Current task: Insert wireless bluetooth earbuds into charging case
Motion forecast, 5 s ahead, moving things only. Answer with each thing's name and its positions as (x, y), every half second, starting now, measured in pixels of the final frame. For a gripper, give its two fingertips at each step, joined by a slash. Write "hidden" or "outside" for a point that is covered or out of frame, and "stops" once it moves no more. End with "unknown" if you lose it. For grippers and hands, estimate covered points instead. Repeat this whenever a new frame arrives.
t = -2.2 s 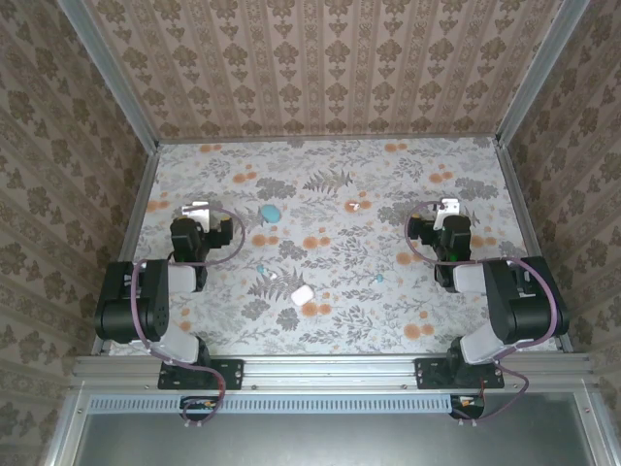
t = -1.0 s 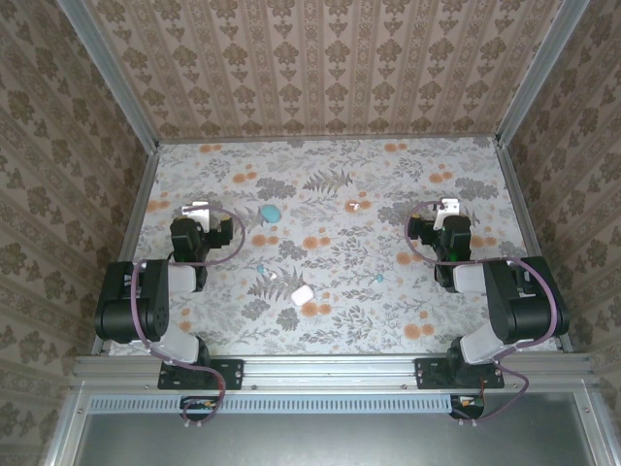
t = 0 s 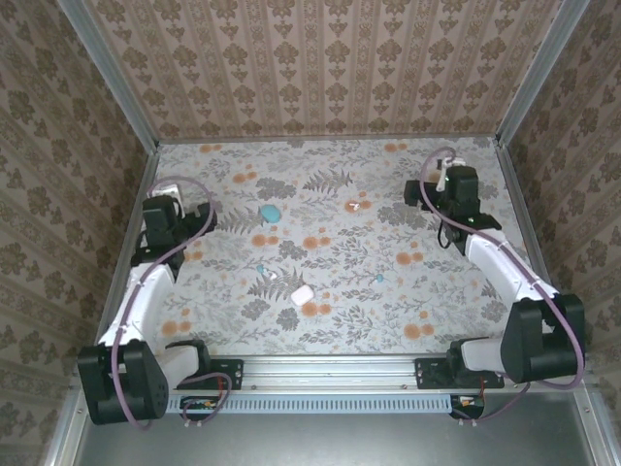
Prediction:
white charging case: (302, 295) hidden hidden hidden hidden hidden (331, 229) (331, 228) (332, 226) (312, 207) (312, 203)
robot's left gripper: (172, 218)/(206, 208) (205, 262)/(237, 250) (220, 274)/(251, 264) (224, 272)/(251, 263) (230, 265)/(249, 257) (263, 246)/(280, 248) (322, 231)/(333, 242) (329, 222)/(338, 231) (332, 221)/(334, 223) (300, 201)/(301, 202) (311, 196)/(311, 196)
robot's right gripper: (412, 183)/(447, 186) (305, 288)/(334, 269) (283, 308)/(310, 285) (287, 306)/(312, 286) (294, 295)/(310, 286) (315, 245)/(333, 246) (324, 224)/(340, 229) (325, 220)/(339, 227) (324, 215)/(339, 225) (334, 203)/(345, 206) (318, 200)/(324, 201)

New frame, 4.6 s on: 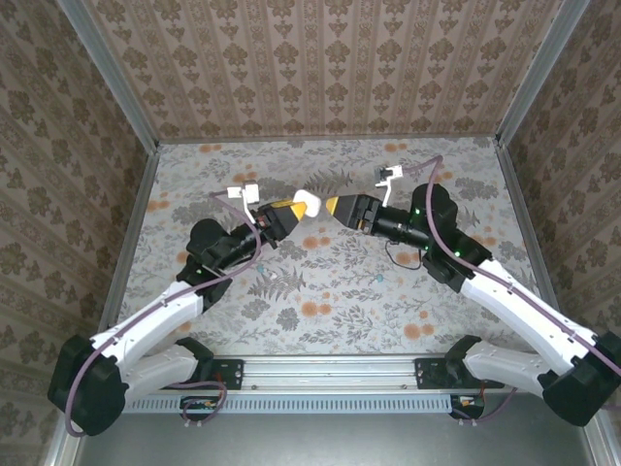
white charging case: (308, 203) (313, 202) (319, 202) (326, 217) (328, 230) (327, 231) (325, 231) (319, 231) (316, 235) (310, 239) (281, 235)
robot's left gripper: (301, 201)/(303, 202) (312, 194)/(312, 195) (308, 197)/(311, 198) (276, 210)/(288, 220) (306, 228)/(310, 248) (316, 228)/(320, 241) (324, 234)/(325, 239) (316, 233)/(318, 237) (314, 239)/(316, 244) (313, 247)/(314, 253) (286, 238)/(289, 242)
robot's right gripper: (328, 202)/(338, 205) (318, 198)/(322, 199) (322, 200)/(324, 200) (331, 226)/(334, 224) (334, 234)/(336, 230) (331, 234)/(333, 229) (329, 234)/(331, 230) (329, 239)/(333, 228) (324, 235)/(329, 224) (321, 230)/(328, 220) (326, 217)/(338, 211)

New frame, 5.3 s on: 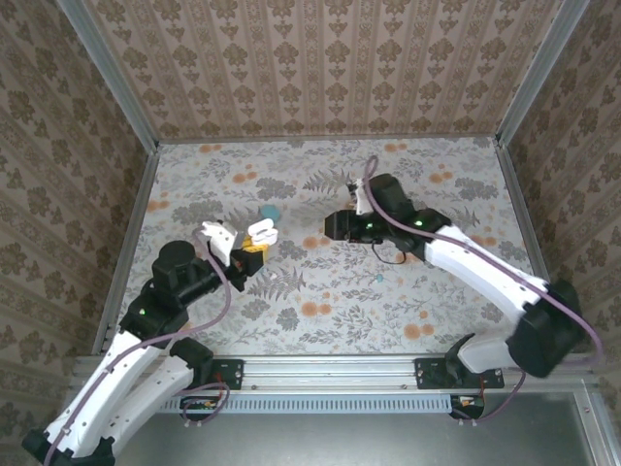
white charging case: (263, 233) (251, 239) (246, 242) (244, 242) (244, 242) stops
white earbud: (273, 276) (273, 276) (273, 276) hidden hidden (301, 274) (302, 268) (304, 263) (306, 261) (309, 266) (311, 270)
robot's left gripper: (261, 242)/(266, 245) (249, 249)/(254, 252) (242, 251)/(247, 254) (241, 251)/(246, 254) (241, 251)/(246, 254) (243, 252)/(248, 255) stops
robot's right gripper: (323, 227)/(338, 227) (306, 245)/(321, 245) (270, 276)/(286, 273) (266, 275)/(283, 272) (274, 277)/(291, 272) (304, 265)/(321, 258) (316, 250)/(325, 247) (302, 243)/(302, 243) (296, 257)/(296, 256) (298, 269)/(298, 269) (300, 260)/(310, 255)

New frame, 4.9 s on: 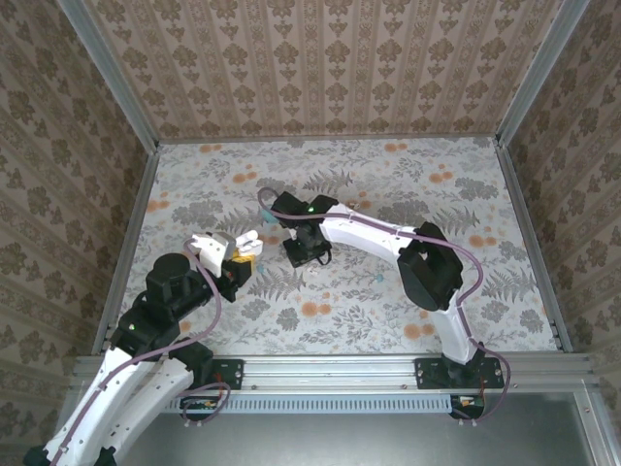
white charging case: (248, 244) (248, 244) (248, 245) (248, 246) (249, 246) (249, 247) (250, 247) (253, 246) (266, 239) (285, 225) (296, 220)
robot's left gripper: (247, 253)/(252, 256) (247, 254)/(251, 257) (246, 255)/(251, 258) (246, 255)/(251, 258) (247, 256)/(252, 259) (247, 256)/(252, 259) (247, 257)/(252, 259) (251, 257)/(256, 260) (264, 246)/(268, 249) (288, 232)/(292, 236) (295, 227)/(300, 231)
robot's right gripper: (296, 259)/(305, 255) (305, 278)/(318, 274) (295, 283)/(308, 279) (302, 263)/(315, 261) (301, 267)/(317, 263) (298, 269)/(311, 265) (301, 271)/(309, 269) (306, 261)/(313, 260) (314, 225)/(321, 224) (319, 207)/(327, 206) (306, 208)/(313, 208)

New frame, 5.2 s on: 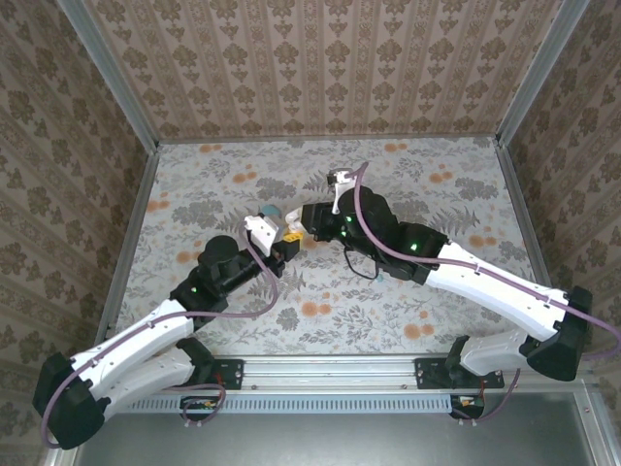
white charging case: (298, 220) (300, 219) (300, 219) (302, 223) hidden hidden hidden hidden hidden (318, 236) (315, 230)
robot's left gripper: (297, 227)/(302, 231) (299, 225)/(303, 229) (298, 225)/(303, 229) (296, 231)/(301, 235) (296, 231)/(301, 235) (296, 230)/(300, 234) (297, 229)/(301, 233) (298, 227)/(302, 231) (314, 241)/(317, 246) (316, 243)/(319, 249) (311, 233)/(314, 239)
robot's right gripper: (302, 207)/(309, 206) (295, 215)/(302, 214) (291, 219)/(298, 218) (288, 225)/(295, 224) (285, 226)/(296, 224) (282, 225)/(297, 223) (283, 223)/(300, 221) (294, 217)/(312, 214) (328, 204)/(344, 204) (344, 205)/(359, 208) (339, 201)/(353, 205)

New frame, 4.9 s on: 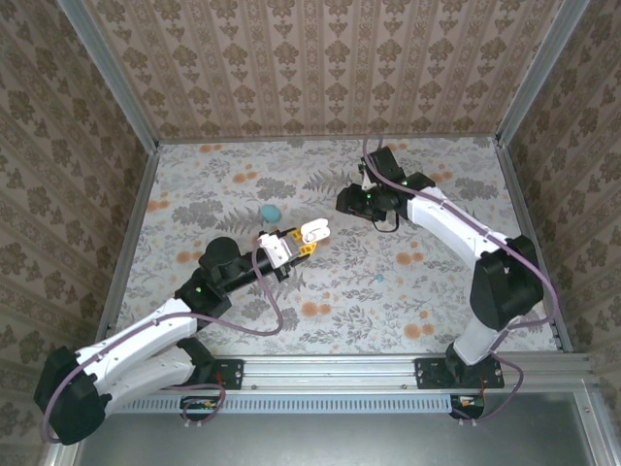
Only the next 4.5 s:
white charging case: (315, 230) (310, 224) (303, 216) (300, 211) (304, 209) (304, 209) (304, 210) (302, 210) (298, 214) (293, 222)
white earbud: (310, 236) (305, 229) (298, 220) (295, 216) (299, 213) (299, 213) (299, 214) (297, 214) (293, 219) (289, 227)
robot's left gripper: (311, 234)/(314, 240) (308, 229)/(311, 234) (300, 221)/(303, 226) (298, 217)/(301, 221) (303, 214)/(306, 218) (303, 214)/(306, 219) (303, 215)/(306, 219) (302, 216)/(305, 220) (298, 213)/(301, 218) (293, 228)/(295, 233)
robot's right gripper: (339, 205)/(353, 209) (337, 199)/(350, 203) (339, 200)/(352, 204) (344, 204)/(357, 207) (347, 205)/(360, 208) (345, 205)/(358, 207) (346, 199)/(358, 201) (348, 203)/(360, 205) (351, 206)/(357, 207) (340, 247)/(343, 246)

